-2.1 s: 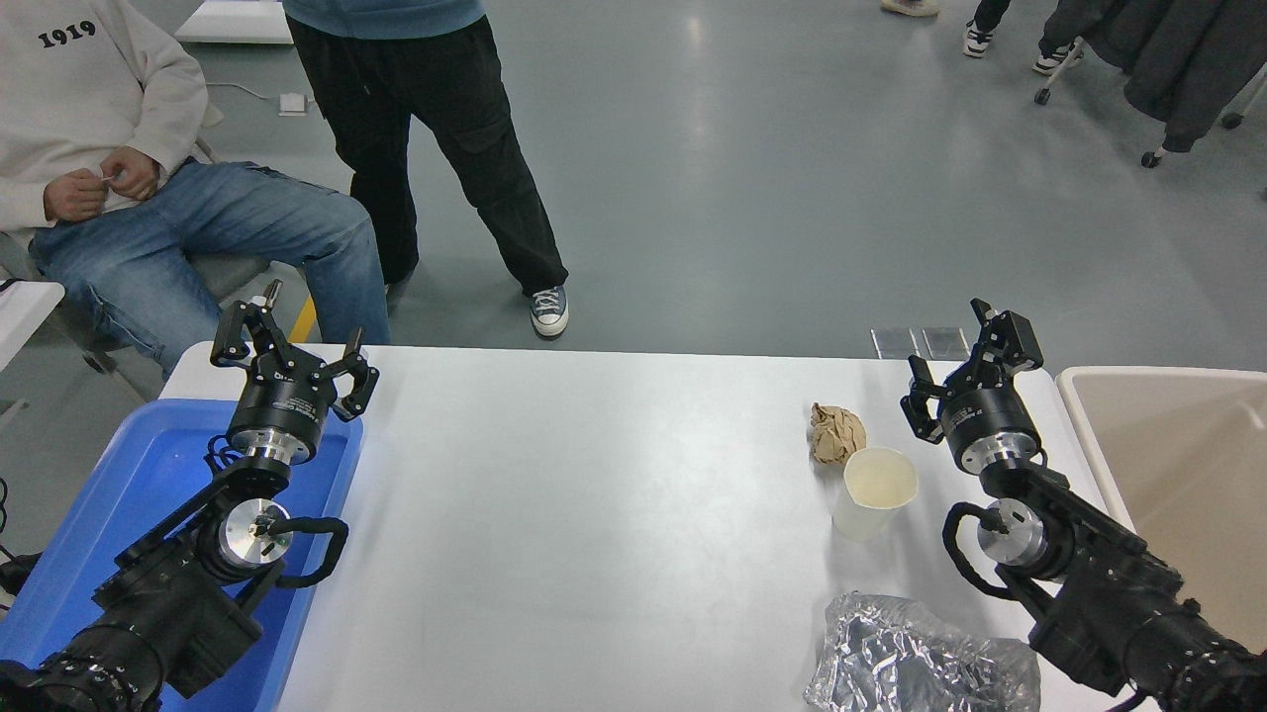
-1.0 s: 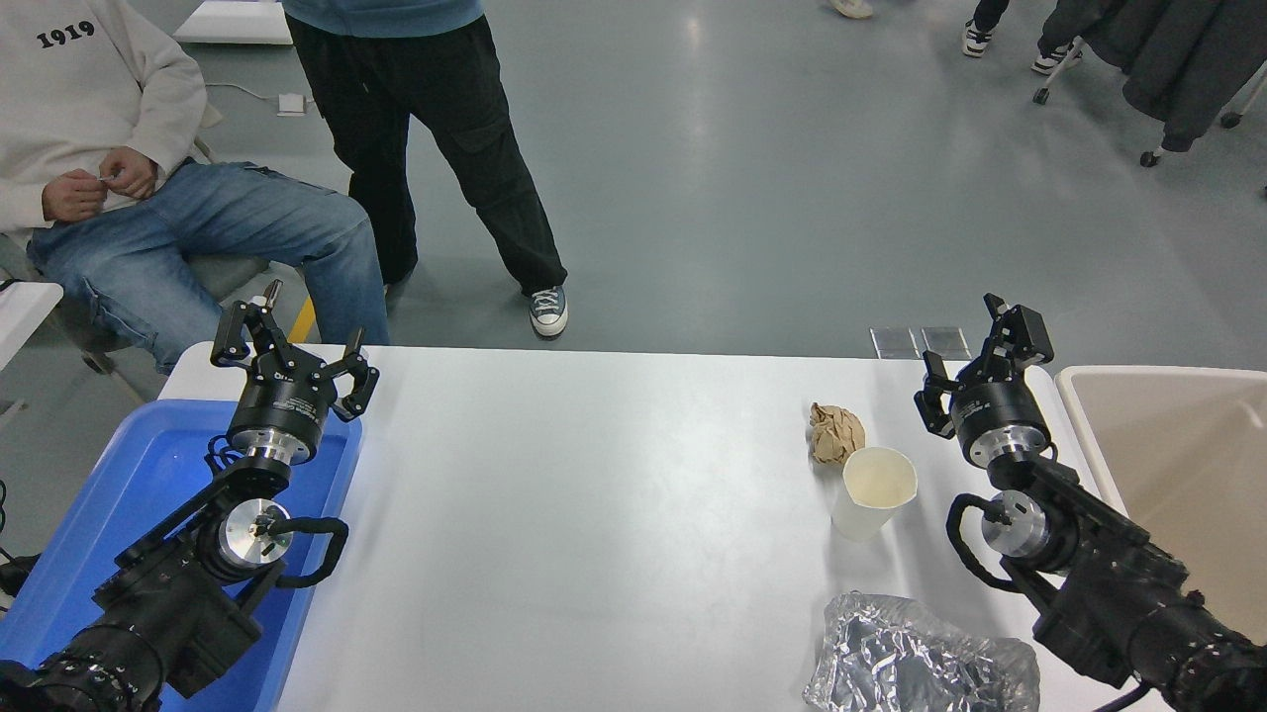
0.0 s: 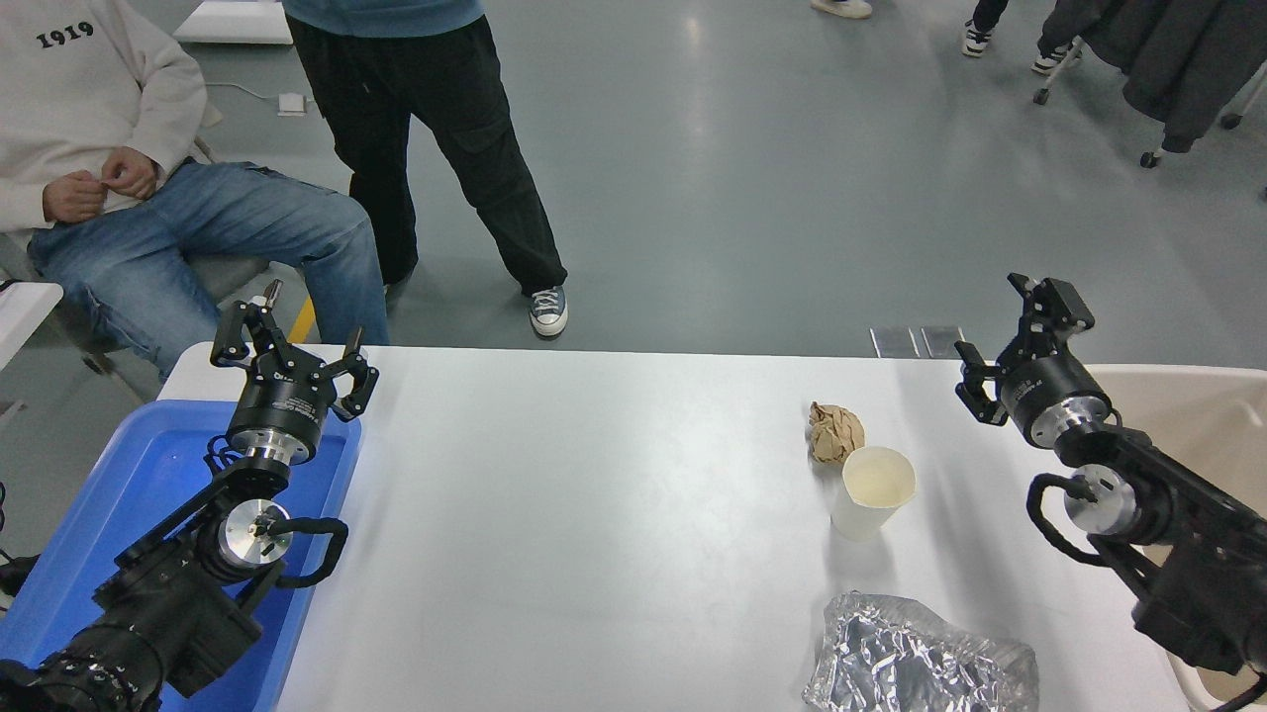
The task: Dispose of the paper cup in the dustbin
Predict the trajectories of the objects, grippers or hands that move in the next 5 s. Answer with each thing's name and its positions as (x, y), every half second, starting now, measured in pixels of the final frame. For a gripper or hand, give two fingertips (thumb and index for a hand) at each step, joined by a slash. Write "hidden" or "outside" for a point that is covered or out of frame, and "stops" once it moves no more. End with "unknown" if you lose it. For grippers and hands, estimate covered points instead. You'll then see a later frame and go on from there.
white paper cup: (873, 490) (873, 490) (873, 490) (873, 490) (873, 490) (873, 490) (872, 489) (870, 471) (894, 407) (938, 355) (975, 328)
robot's right gripper: (1014, 269)/(966, 332) (933, 291)/(944, 350) (885, 395)/(936, 413) (881, 468)/(940, 466) (864, 480)/(925, 468) (877, 474)/(900, 469) (887, 472)/(887, 472) (882, 460)/(882, 460) (911, 388)/(911, 388) (958, 337)/(958, 337) (998, 310)/(998, 310)

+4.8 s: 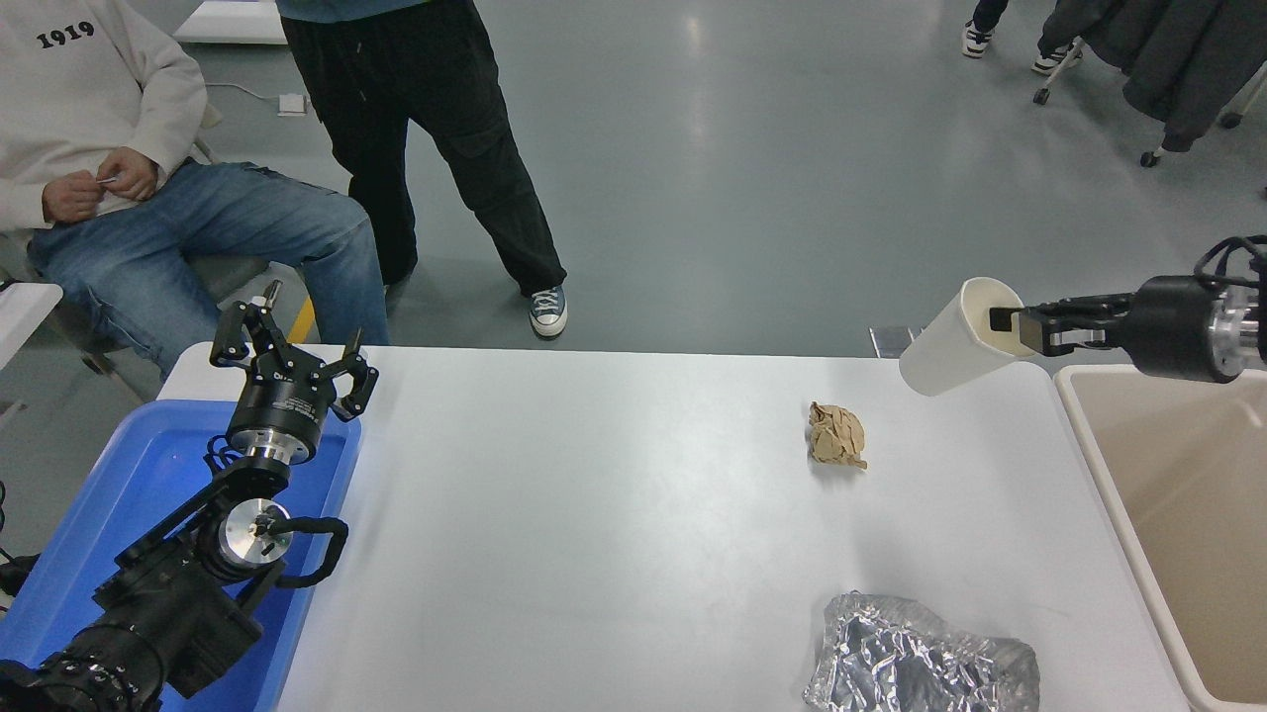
white paper cup: (964, 336) (995, 314) (1097, 308) (1214, 369) (1265, 431) (1263, 467) (1263, 481) hidden hidden hidden hidden
left hand: (105, 182)/(101, 194) (107, 182)/(103, 194) (107, 184)/(103, 194) (105, 186)/(103, 196) (111, 184)/(107, 194) (109, 182)/(107, 194) (98, 174)/(96, 184) (53, 122)/(52, 137) (30, 93)/(16, 69) (26, 87)/(26, 101) (28, 85)/(28, 99)
right hand: (101, 172)/(107, 184) (105, 172)/(111, 184) (103, 172)/(109, 186) (105, 176)/(109, 190) (103, 174)/(111, 186) (101, 173)/(109, 184) (91, 163)/(99, 175) (49, 108)/(57, 120) (30, 73)/(40, 85) stops
robot's right gripper: (985, 320)/(985, 320) (1015, 299)/(1015, 299) (1124, 300)/(1124, 300) (1256, 364)/(1256, 364) outside outside outside outside outside outside outside

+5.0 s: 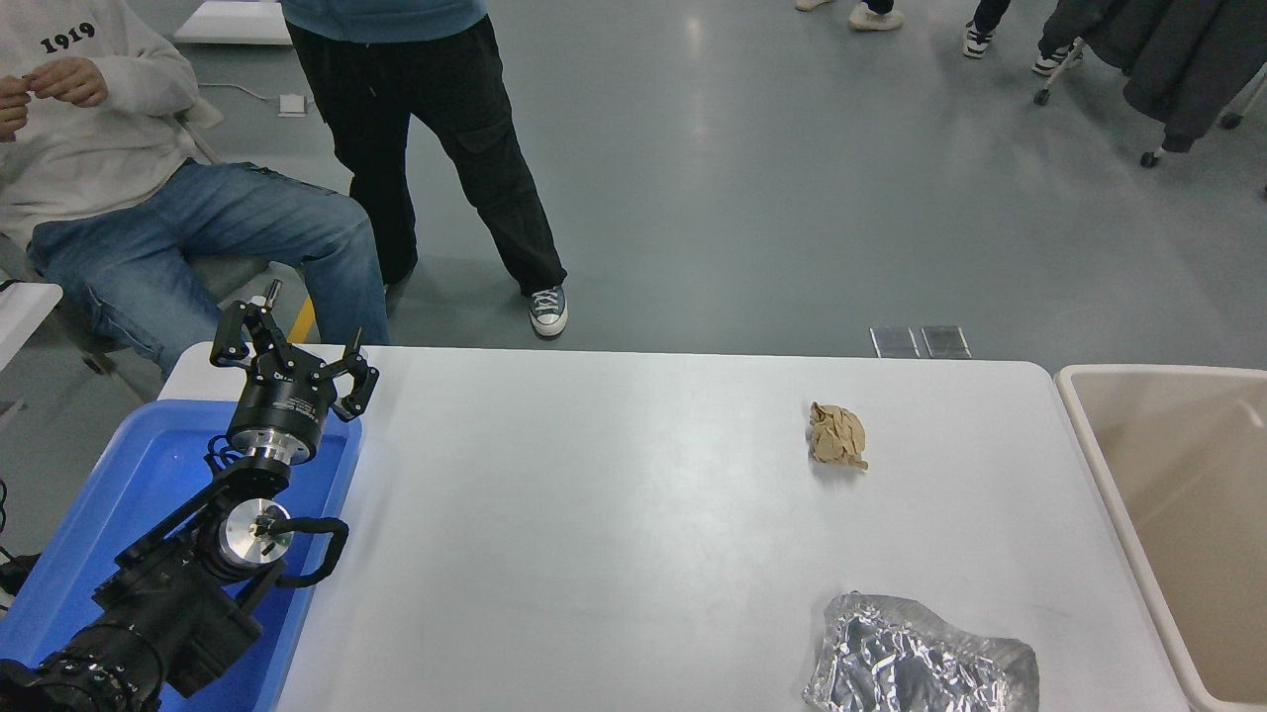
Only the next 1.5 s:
robot's right gripper: outside (1179, 232)/(1122, 304) (1100, 228)/(1027, 286) (1053, 257)/(984, 310)

